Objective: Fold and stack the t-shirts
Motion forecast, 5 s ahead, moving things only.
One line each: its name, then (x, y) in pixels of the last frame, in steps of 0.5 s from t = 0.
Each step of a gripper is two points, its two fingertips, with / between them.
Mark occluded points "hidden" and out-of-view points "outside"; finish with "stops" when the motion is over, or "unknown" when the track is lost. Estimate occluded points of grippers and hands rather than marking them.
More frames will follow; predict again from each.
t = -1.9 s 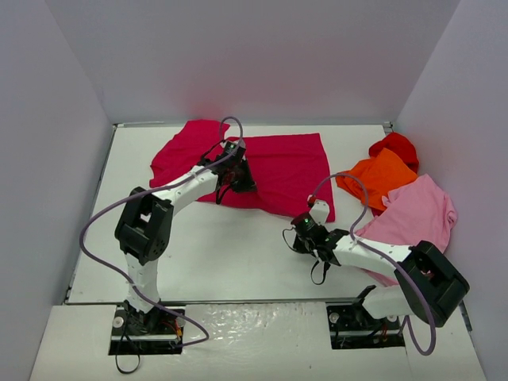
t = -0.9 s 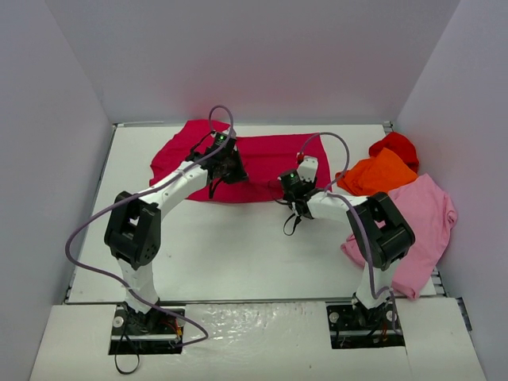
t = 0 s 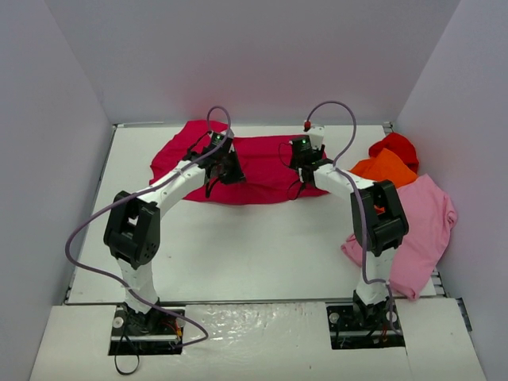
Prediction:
robot's left gripper: (246, 180)/(246, 180) (245, 182)/(245, 182) (245, 183)/(245, 183) (245, 184)/(245, 184) (245, 188)/(245, 188) (239, 195)/(239, 195) (237, 193)/(237, 193) (240, 183)/(240, 183) (242, 185)/(242, 185) (241, 185)/(241, 185) (221, 176)/(221, 176)
robot's right gripper: (298, 162)/(308, 164) (315, 176)/(324, 179) (310, 181)/(319, 184) (314, 184)/(314, 184) (314, 183)/(314, 183) (323, 187)/(323, 187) (326, 196)/(326, 196) (332, 183)/(332, 183) (327, 166)/(327, 166) (328, 167)/(328, 167) (321, 167)/(336, 170)

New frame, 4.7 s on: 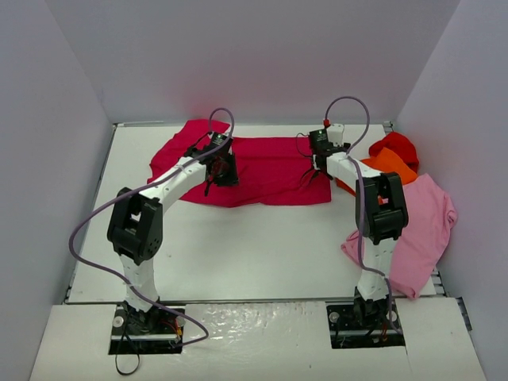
crimson t-shirt: (239, 168) (239, 169) (239, 170) (238, 169) (236, 168) (236, 170) (237, 171) (237, 170) (234, 171) (229, 172) (229, 172)
robot's left gripper: (235, 185)/(238, 184) (214, 157)/(214, 157) (211, 181)/(211, 181) (205, 184)/(205, 184) (176, 189)/(176, 189) (175, 189)/(175, 189) (179, 156)/(181, 155) (204, 177)/(204, 177) (185, 184)/(185, 184) (179, 184)/(180, 183) (177, 164)/(180, 162)
robot's right gripper: (325, 165)/(340, 168) (317, 171)/(327, 174) (320, 188)/(320, 188) (313, 194)/(313, 194) (321, 197)/(321, 197) (332, 203)/(332, 203) (324, 176)/(324, 176) (296, 190)/(296, 190) (311, 198)/(311, 198) (316, 201)/(316, 201) (306, 193)/(306, 193)

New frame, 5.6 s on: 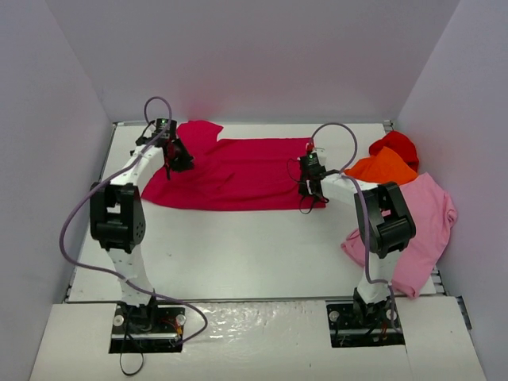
crimson t-shirt: (229, 172) (226, 181) (225, 206) (225, 206) (225, 206) (224, 201) stops
robot's left gripper: (193, 169)/(193, 169) (194, 180)/(194, 180) (196, 155)/(196, 155) (185, 172)/(185, 172) (193, 187)/(193, 187) (193, 184)/(193, 184) (178, 194)/(178, 194) (171, 211)/(171, 211) (168, 179)/(172, 176) (178, 158)/(182, 155) (180, 150)/(187, 147)
robot's right gripper: (304, 194)/(304, 194) (292, 214)/(292, 214) (253, 275)/(253, 275) (242, 232)/(242, 232) (260, 247)/(260, 247) (268, 249)/(268, 249) (293, 221)/(293, 221) (305, 212)/(305, 212) (302, 189)/(319, 194) (304, 181)/(320, 185) (299, 178)/(315, 182)

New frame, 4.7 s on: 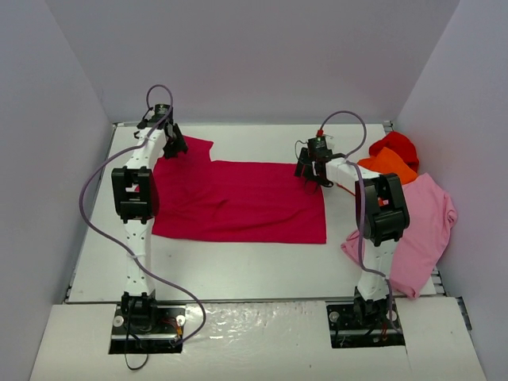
crimson t-shirt: (226, 198) (227, 198) (227, 198) (229, 199) (229, 201) (229, 199) (229, 199) (230, 202) (232, 206) (231, 209) (231, 220)
robot's left gripper: (179, 156)/(184, 154) (186, 150)/(194, 147) (188, 147)/(195, 144) (184, 154)/(191, 152) (186, 154)/(186, 154) (186, 154)/(186, 154) (186, 155)/(186, 155) (182, 173)/(182, 173) (179, 175)/(179, 175) (175, 173)/(175, 173) (179, 207)/(179, 207)
robot's right gripper: (300, 177)/(316, 181) (299, 177)/(315, 181) (301, 180)/(317, 184) (309, 161)/(325, 166) (311, 168)/(323, 171) (307, 170)/(318, 172) (313, 168)/(313, 168) (321, 174)/(321, 174) (318, 174)/(318, 174) (313, 193)/(313, 193) (321, 216)/(321, 216)

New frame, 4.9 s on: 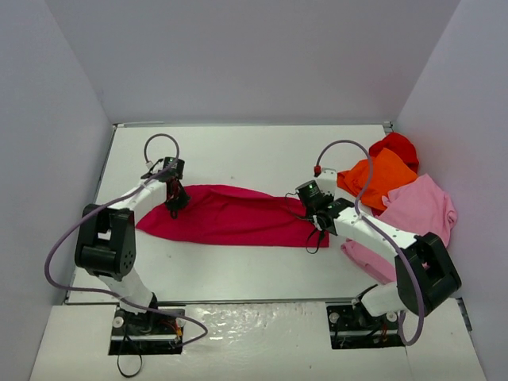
crimson t-shirt: (230, 218) (234, 226) (234, 227) (233, 227) (233, 225) (233, 221) (231, 221) (228, 231) (226, 236) (226, 235) (230, 229)
robot's left gripper: (181, 206)/(181, 206) (169, 204)/(169, 204) (163, 212)/(169, 209) (171, 194)/(173, 192) (183, 199)/(183, 199) (187, 206)/(187, 206) (193, 186)/(193, 186) (200, 162)/(200, 162) (185, 176)/(185, 176) (172, 211)/(172, 211) (174, 230)/(174, 230)
robot's right gripper: (317, 213)/(317, 213) (330, 228)/(330, 228) (322, 231)/(340, 236) (306, 209)/(307, 209) (288, 211)/(288, 211) (285, 205)/(285, 205) (288, 206)/(288, 206) (266, 250)/(266, 250) (266, 228)/(272, 227) (205, 183)/(205, 183) (199, 194)/(199, 194)

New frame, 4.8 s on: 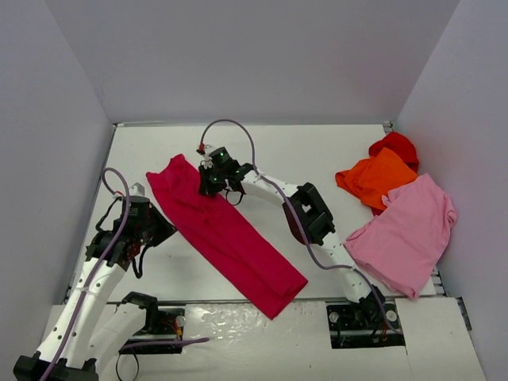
crimson t-shirt: (226, 234) (237, 218) (253, 206) stops
robot's left gripper: (174, 229)/(174, 229) (175, 234)/(175, 234) (178, 235)/(178, 235) (179, 232)/(179, 232) (181, 233)/(181, 233) (183, 236)/(183, 236) (183, 237)/(183, 237) stops
robot's right gripper: (198, 194)/(198, 194) (214, 180)/(214, 180) (264, 156)/(264, 156) (254, 160)/(267, 159) (265, 234)/(267, 234) (252, 257)/(259, 256) (261, 265)/(268, 264) (266, 268)/(266, 268) (245, 257)/(245, 257) (228, 262)/(239, 259) (278, 178)/(278, 178)

